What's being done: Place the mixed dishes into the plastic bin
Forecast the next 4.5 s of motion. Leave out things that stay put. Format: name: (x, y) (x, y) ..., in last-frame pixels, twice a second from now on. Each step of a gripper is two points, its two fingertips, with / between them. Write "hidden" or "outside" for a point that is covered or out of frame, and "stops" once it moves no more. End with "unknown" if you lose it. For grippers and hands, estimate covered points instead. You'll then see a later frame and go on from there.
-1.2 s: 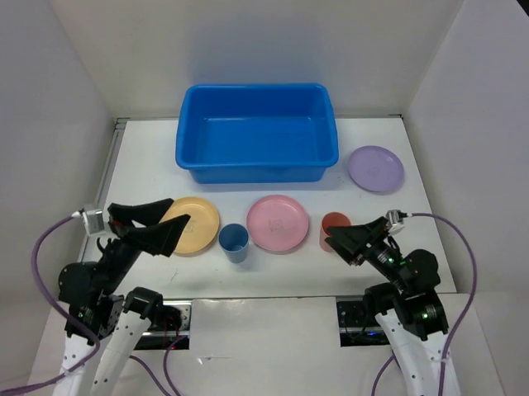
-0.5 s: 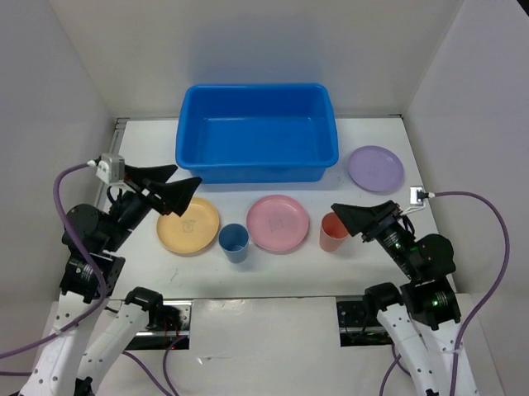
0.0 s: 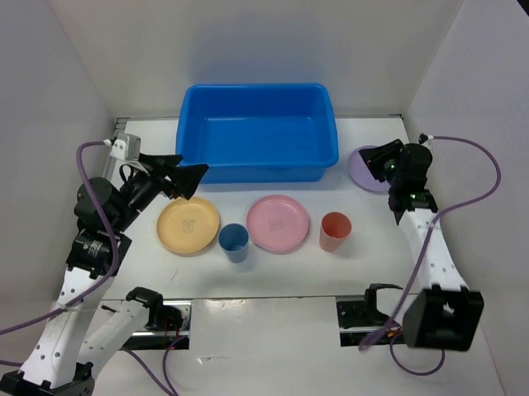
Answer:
purple plate: (376, 169) (376, 168) (375, 167) (374, 166) (374, 167) (374, 167) (375, 167) (384, 155) (329, 96) (287, 56)
robot's left gripper: (184, 155)/(207, 163) (200, 142)/(218, 148) (202, 143)/(222, 150) (203, 144)/(222, 150) (206, 146)/(224, 152) (205, 147)/(223, 152) (202, 146)/(220, 150) (199, 146)/(217, 150) (198, 147)/(215, 155) (197, 153)/(214, 161)
robot's right gripper: (361, 151)/(364, 156) (371, 160)/(374, 179) (369, 169)/(370, 189) (372, 170)/(373, 190) (375, 168)/(376, 188) (368, 180)/(369, 196) (373, 181)/(371, 193) (375, 188)/(375, 188) (377, 108)/(377, 108) (277, 113)/(277, 113)

